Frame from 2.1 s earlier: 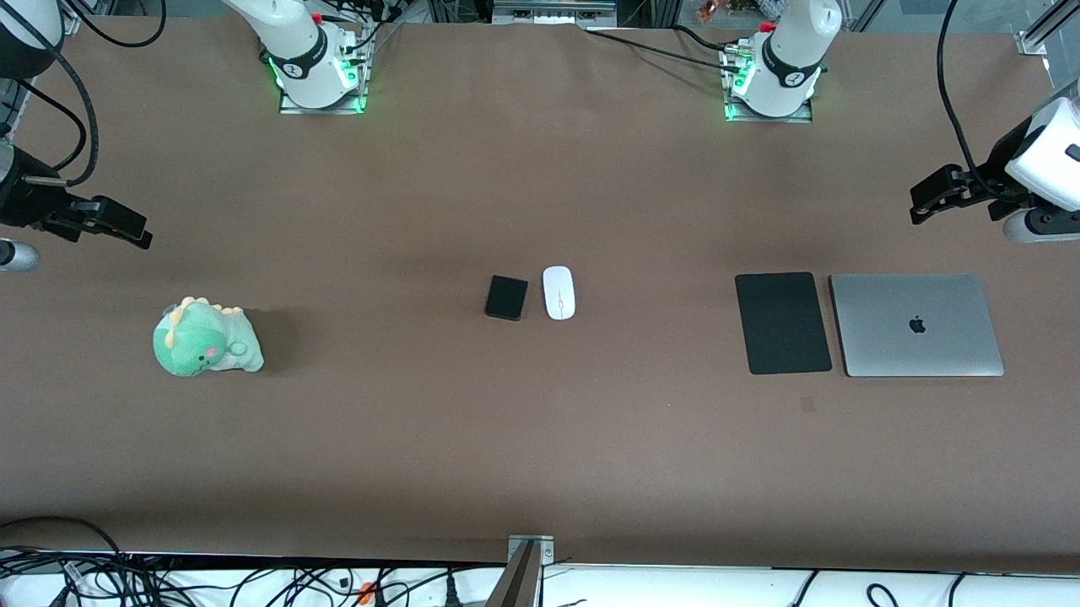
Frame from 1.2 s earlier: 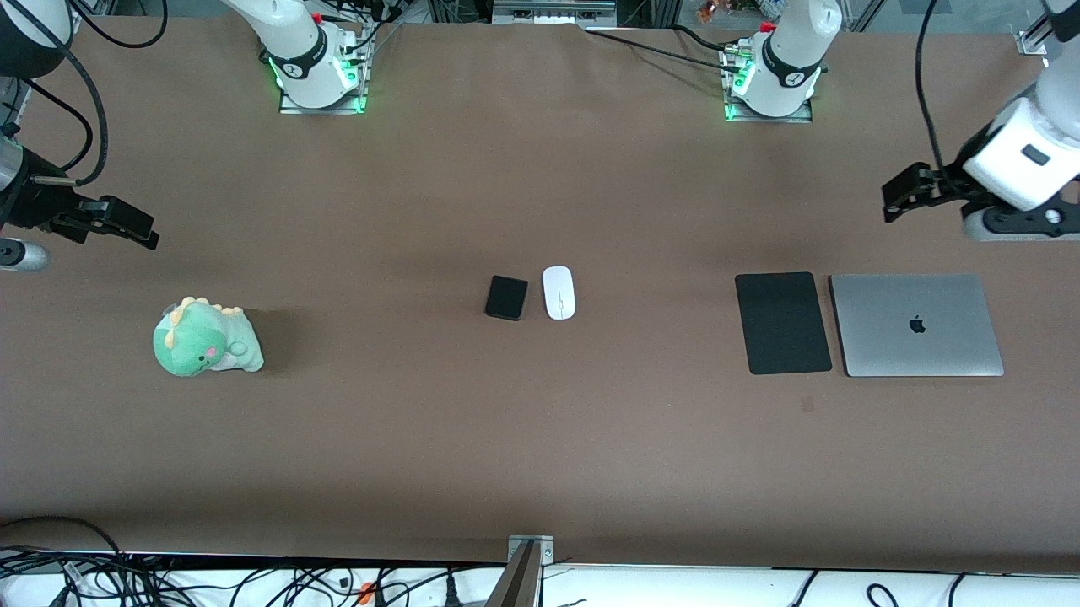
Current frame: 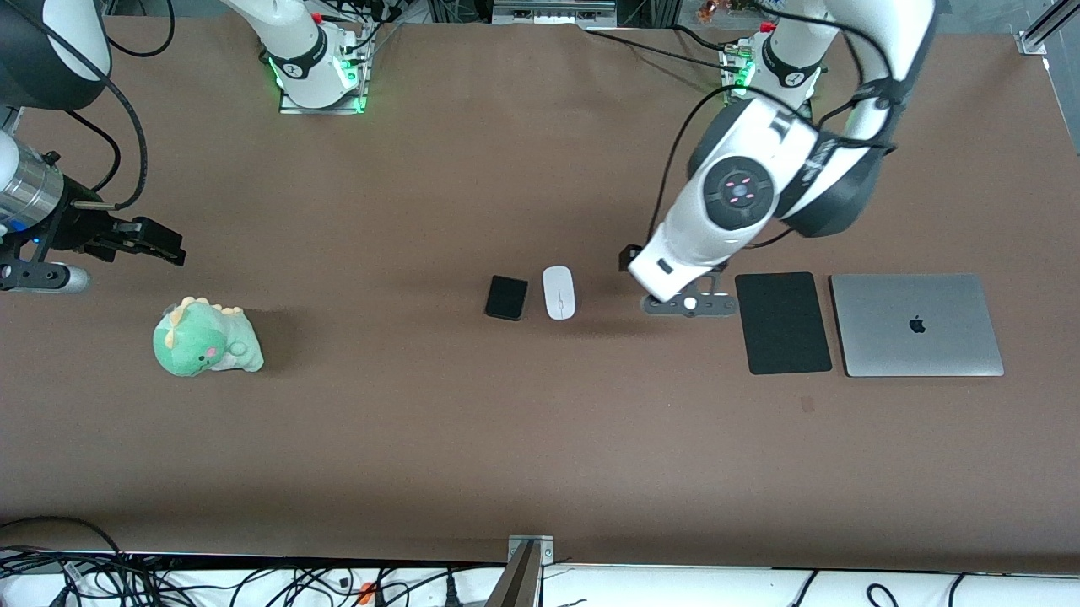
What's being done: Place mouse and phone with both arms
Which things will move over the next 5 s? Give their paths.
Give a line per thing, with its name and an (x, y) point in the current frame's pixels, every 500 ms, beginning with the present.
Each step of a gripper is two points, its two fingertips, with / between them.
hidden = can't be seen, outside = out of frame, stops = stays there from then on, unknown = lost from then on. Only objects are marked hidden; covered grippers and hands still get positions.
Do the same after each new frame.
white computer mouse: (559, 292) hidden hidden hidden hidden hidden hidden hidden hidden hidden (765, 303)
robot's left gripper: (634, 270)/(688, 271) (582, 279)/(631, 278) (553, 284)/(598, 279) (544, 292)/(587, 285) (538, 293)/(580, 285) (538, 295)/(579, 287) (545, 297)/(572, 292) (563, 311)/(591, 304) (626, 314)/(658, 307) (701, 313)/(734, 308) (752, 310)/(784, 306)
robot's right gripper: (117, 256)/(180, 260) (121, 257)/(184, 260) (126, 258)/(189, 261) (127, 258)/(190, 261) (132, 259)/(195, 261) (136, 260)/(198, 262) (137, 260)/(200, 261) (145, 260)/(207, 261) (206, 269)/(263, 267) (326, 283)/(379, 289) (439, 296)/(486, 304)

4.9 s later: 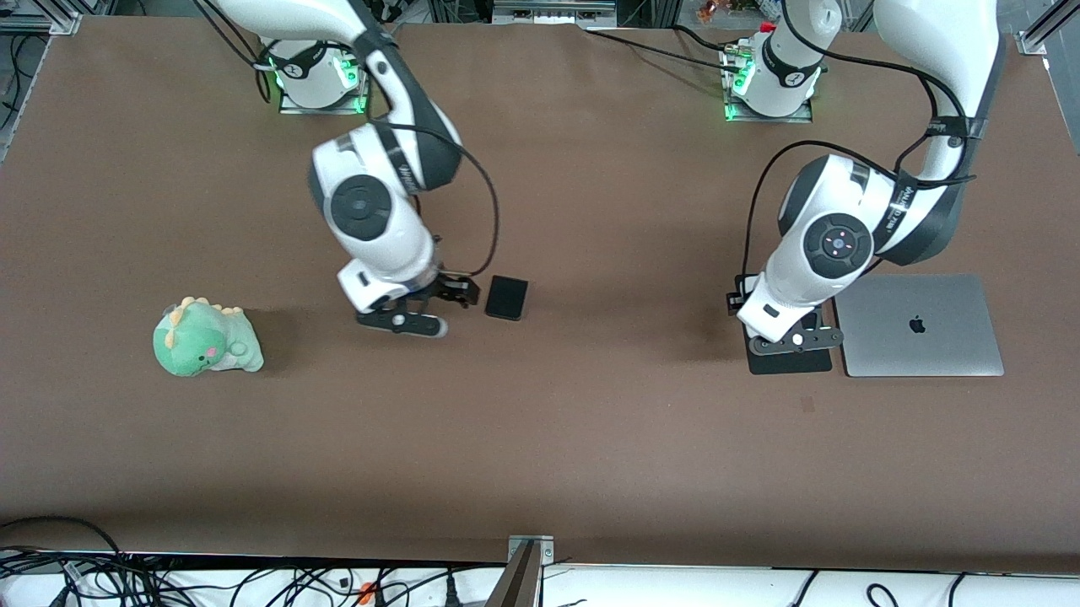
white computer mouse: (758, 302) (784, 307) (790, 310) stops
small black phone: (506, 298) (506, 298) (506, 298) (506, 298) (496, 302) (452, 319) (407, 336) (344, 342) (311, 347) stops
robot's left gripper: (741, 311)/(774, 307) (769, 313)/(801, 310) (775, 315)/(804, 313) (769, 320)/(796, 317) (770, 319)/(798, 317) (765, 324)/(807, 319) (805, 328)/(854, 321) (868, 323)/(927, 311) (910, 305)/(976, 290) (929, 288)/(1000, 272) (938, 263)/(1010, 246)
robot's right gripper: (416, 295)/(466, 302) (471, 297)/(515, 305) (482, 298)/(524, 306) (487, 297)/(528, 304) (490, 298)/(524, 304) (469, 301)/(505, 306) (376, 339)/(414, 339) (314, 352)/(351, 351) (291, 353)/(327, 351) stops

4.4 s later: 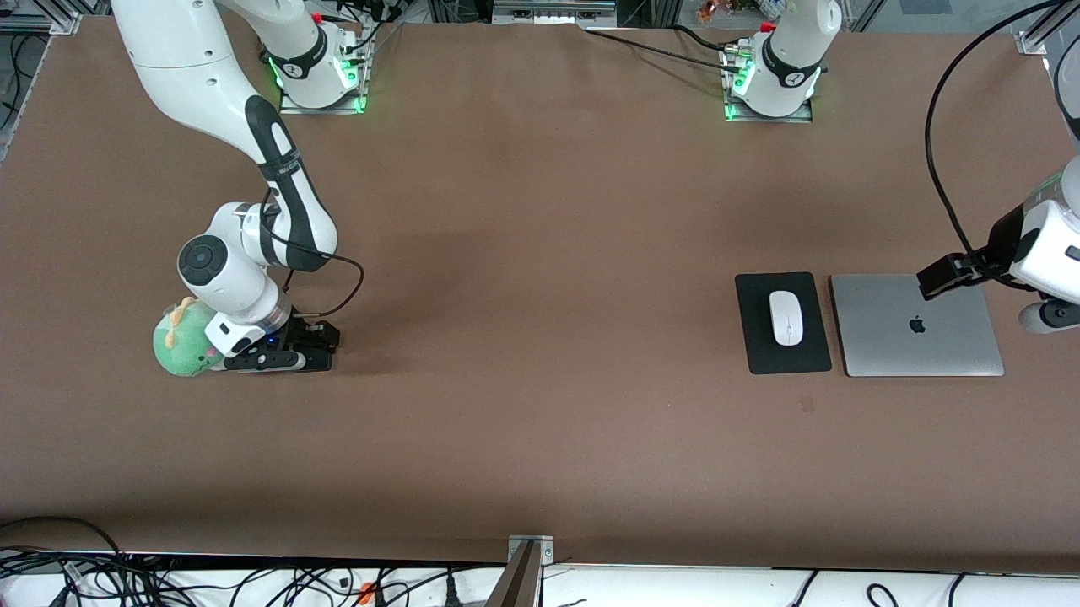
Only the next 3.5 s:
robot's left gripper: (926, 291)/(995, 275) (935, 271)/(1006, 255) (942, 250)/(1014, 233) (934, 214)/(1008, 201) (917, 192)/(991, 179) stops
robot's right gripper: (288, 351)/(331, 349) (292, 352)/(336, 348) (249, 338)/(296, 335) (178, 299)/(229, 294) (111, 261)/(171, 259) (81, 231)/(144, 233) (75, 218)/(139, 223) (84, 236)/(148, 241)

